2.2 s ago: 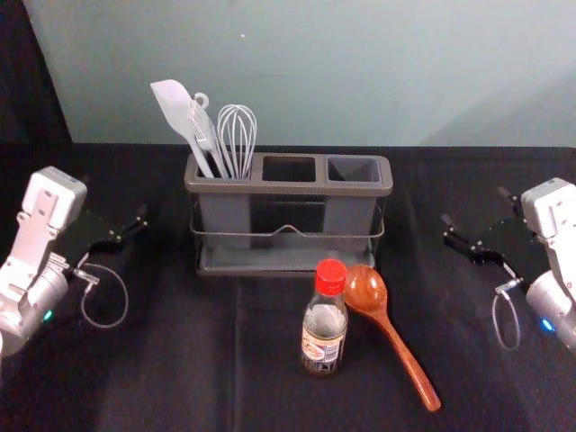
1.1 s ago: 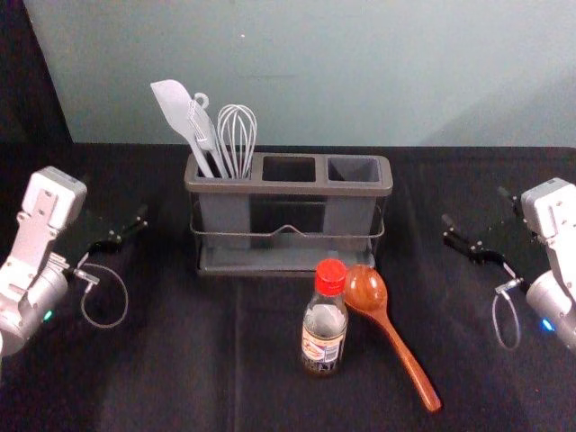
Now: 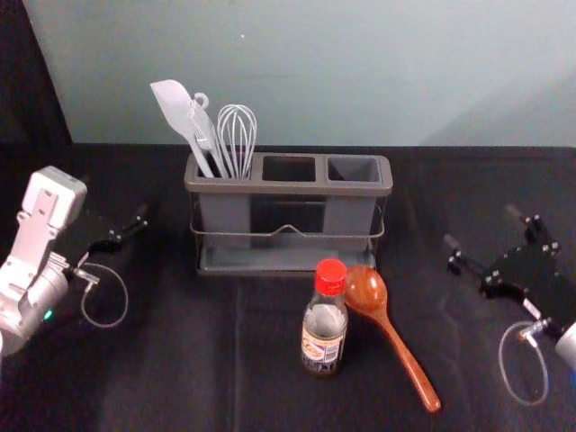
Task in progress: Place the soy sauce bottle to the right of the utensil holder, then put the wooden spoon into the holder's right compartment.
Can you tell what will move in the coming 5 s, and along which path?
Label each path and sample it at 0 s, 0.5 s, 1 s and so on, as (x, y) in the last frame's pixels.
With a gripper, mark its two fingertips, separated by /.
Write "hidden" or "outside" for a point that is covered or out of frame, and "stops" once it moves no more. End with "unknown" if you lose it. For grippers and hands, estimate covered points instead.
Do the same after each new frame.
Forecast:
soy sauce bottle with red cap: (325, 320) (325, 320) (325, 320) (325, 320) (325, 320) (325, 320) (328, 316) (334, 307) (386, 294) (435, 278) (429, 253)
robot's right gripper: (450, 242)/(508, 213) (409, 258)/(464, 226) (364, 291)/(425, 258) (326, 306)/(386, 269) (303, 287)/(361, 253) (294, 279)/(350, 245) (305, 271)/(337, 252) (317, 260)/(339, 248) (366, 243)/(389, 230) (436, 229)/(459, 218) (431, 192)/(452, 181)

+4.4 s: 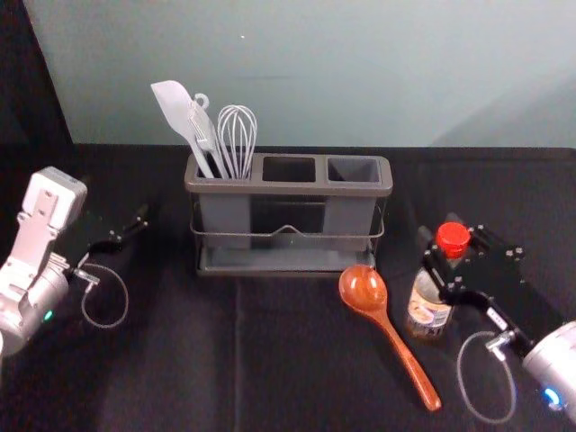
soy sauce bottle with red cap: (436, 283) (430, 258) (424, 233) (418, 212) (414, 208) (407, 210) stops
robot's right gripper: (428, 233)/(451, 222) (433, 200)/(455, 189) (423, 171)/(443, 162) (419, 162)/(438, 154) (415, 161)/(434, 153) (410, 164)/(447, 150) (421, 148)/(476, 127) (406, 203)/(465, 177) (376, 249)/(434, 222) (368, 257)/(425, 230) (366, 259)/(422, 231)

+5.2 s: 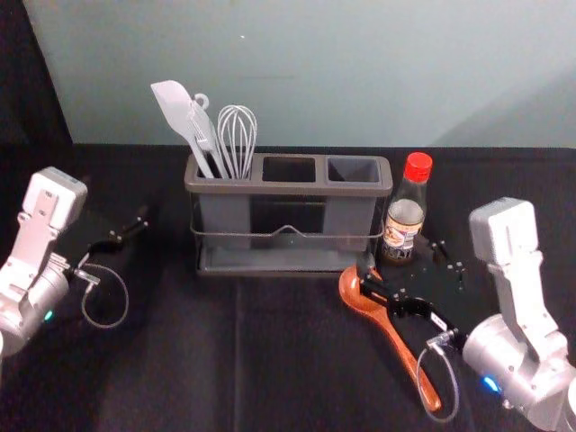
wooden spoon: (388, 330) (388, 330) (388, 330) (388, 330) (388, 330) (388, 330) (388, 330) (388, 330) (388, 330) (390, 330) (396, 340)
robot's right gripper: (363, 269)/(418, 242) (365, 293)/(417, 265) (355, 304)/(404, 279) (349, 304)/(397, 278) (345, 302)/(392, 277) (341, 301)/(388, 276) (340, 300)/(386, 276) (340, 300)/(386, 276) (340, 300)/(385, 276) (344, 298)/(382, 278) (347, 299)/(387, 278)

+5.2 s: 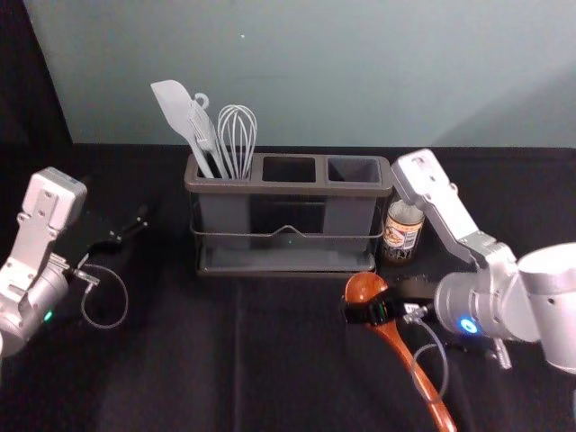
wooden spoon: (399, 347) (431, 362) (452, 332) (454, 301) (448, 289) (439, 267) (419, 204) (399, 142) (389, 119) (379, 96) (370, 83)
robot's right gripper: (347, 309)/(387, 288) (375, 348)/(414, 324) (408, 293)/(455, 265) (403, 235)/(461, 202) (397, 236)/(455, 205) (398, 234)/(457, 203) (381, 162)/(438, 124) (358, 114)/(406, 70) (337, 60)/(383, 13) (342, 22)/outside (345, 44)/(398, 13)

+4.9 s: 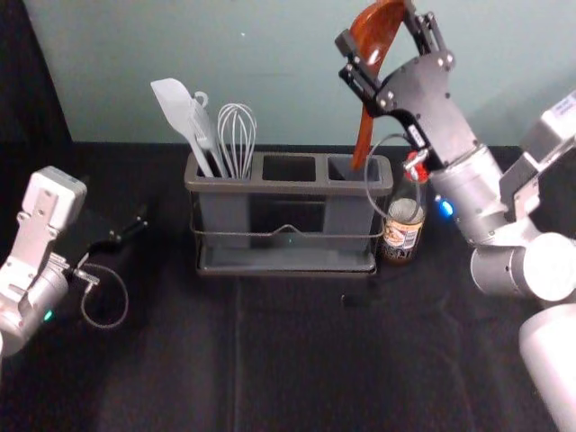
wooden spoon: (371, 77) (367, 106) (362, 134) (359, 153) (357, 158) (353, 163) (347, 170) (342, 175) stops
robot's right gripper: (347, 37)/(401, 4) (339, 76)/(388, 48) (338, 99)/(385, 73) (336, 111)/(382, 86) (335, 119)/(380, 94) (331, 123)/(380, 95) (347, 76)/(410, 41) (438, 48)/(510, 16) (492, 96)/(563, 74) (483, 172)/(545, 152) (471, 188)/(530, 167)

